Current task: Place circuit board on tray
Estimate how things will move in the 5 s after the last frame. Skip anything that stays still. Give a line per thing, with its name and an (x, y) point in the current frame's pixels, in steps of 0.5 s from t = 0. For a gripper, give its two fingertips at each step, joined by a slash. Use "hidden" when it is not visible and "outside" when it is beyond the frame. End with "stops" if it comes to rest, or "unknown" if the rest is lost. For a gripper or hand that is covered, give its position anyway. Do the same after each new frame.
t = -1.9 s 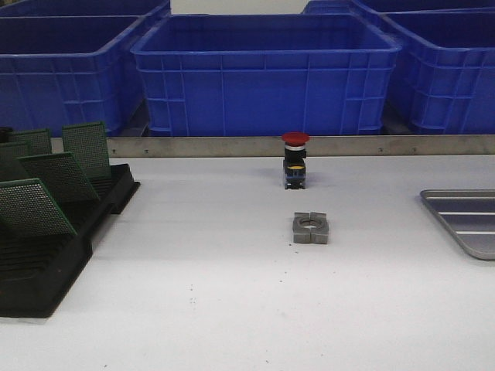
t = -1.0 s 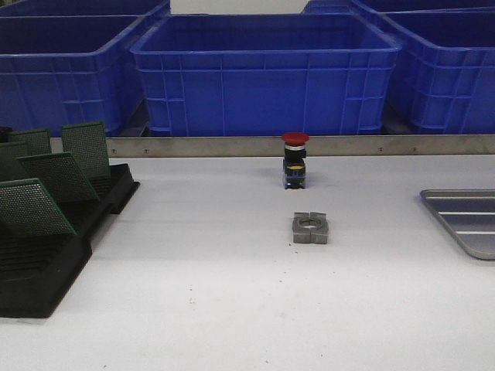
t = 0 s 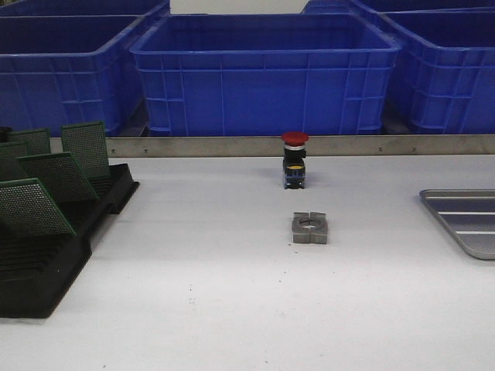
green perforated circuit board: hidden hidden hidden hidden hidden (60, 100) (122, 113) (168, 122) stops
robot's left gripper: outside outside outside outside outside (28, 90)/(28, 90) (156, 85)/(156, 85) (174, 87)/(174, 87) stops
robot's right gripper: outside outside outside outside outside outside outside outside (476, 68)/outside (318, 79)/(318, 79) (218, 91)/(227, 90)

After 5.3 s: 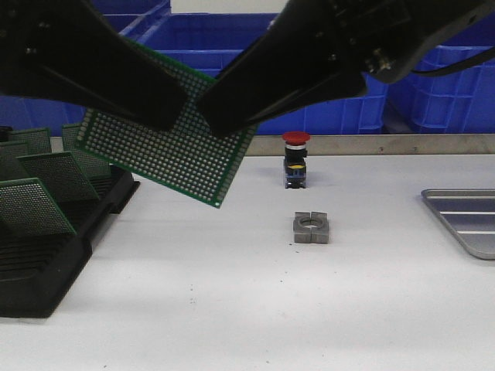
green perforated circuit board: (169, 124) (254, 161) (454, 141) (486, 192) (487, 224) stops
green perforated circuit board: (29, 210) (29, 210) (29, 210) (29, 210) (29, 210) (29, 210) (29, 210) (90, 172) (190, 107) (207, 108) (223, 109)
robot's left gripper: (174, 86)/(175, 86) (170, 83)/(181, 82) (168, 80)/(182, 81) (168, 80)/(182, 81) (134, 84)/(135, 110) (43, 130)/(25, 179) (42, 189)/(37, 206) (60, 139)/(60, 139) (194, 67)/(194, 68) (239, 63)/(240, 64) (244, 59)/(245, 60)
robot's right gripper: (221, 92)/(221, 92) (286, 122)/(286, 122) (472, 124)/(472, 124) outside outside (493, 164)/outside (492, 166)/outside (480, 129)/outside (393, 86)/(397, 79) (284, 72)/(283, 63) (268, 100)/(268, 100)

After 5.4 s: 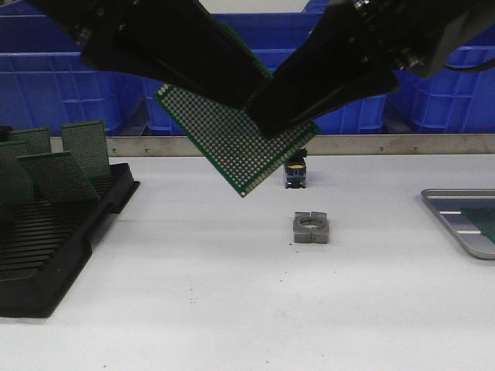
robot's left gripper: (238, 52)/(252, 62) (236, 49)/(253, 61) (237, 48)/(254, 59) (237, 47)/(254, 58) outside outside outside outside stops
robot's right gripper: (267, 99)/(268, 99) (405, 144)/(405, 144) outside outside outside outside outside outside stops

